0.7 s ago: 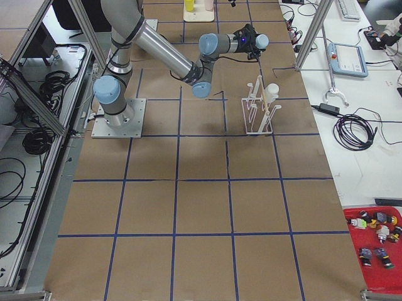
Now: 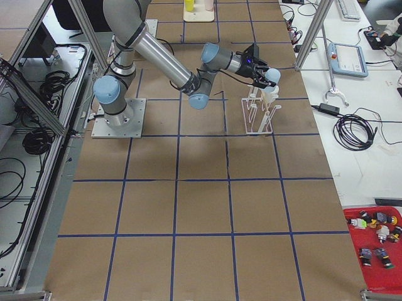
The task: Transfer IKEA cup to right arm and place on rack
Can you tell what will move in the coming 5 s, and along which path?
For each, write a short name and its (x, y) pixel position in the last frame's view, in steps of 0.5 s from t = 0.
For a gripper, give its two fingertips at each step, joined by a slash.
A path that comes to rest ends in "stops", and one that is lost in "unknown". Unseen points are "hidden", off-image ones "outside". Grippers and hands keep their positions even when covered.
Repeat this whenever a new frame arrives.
light blue cup: (271, 79) (280, 89) (283, 98) (282, 103) (279, 108) (276, 112) stops
robot's right gripper: (276, 74)/(277, 85) (287, 83)/(287, 93) (289, 92)/(290, 103) (288, 96)/(289, 107) (285, 98)/(286, 109) (283, 96)/(285, 109) (285, 89)/(288, 103) (286, 75)/(289, 89) (272, 62)/(275, 77) (240, 57)/(242, 71) (218, 49)/(219, 63)

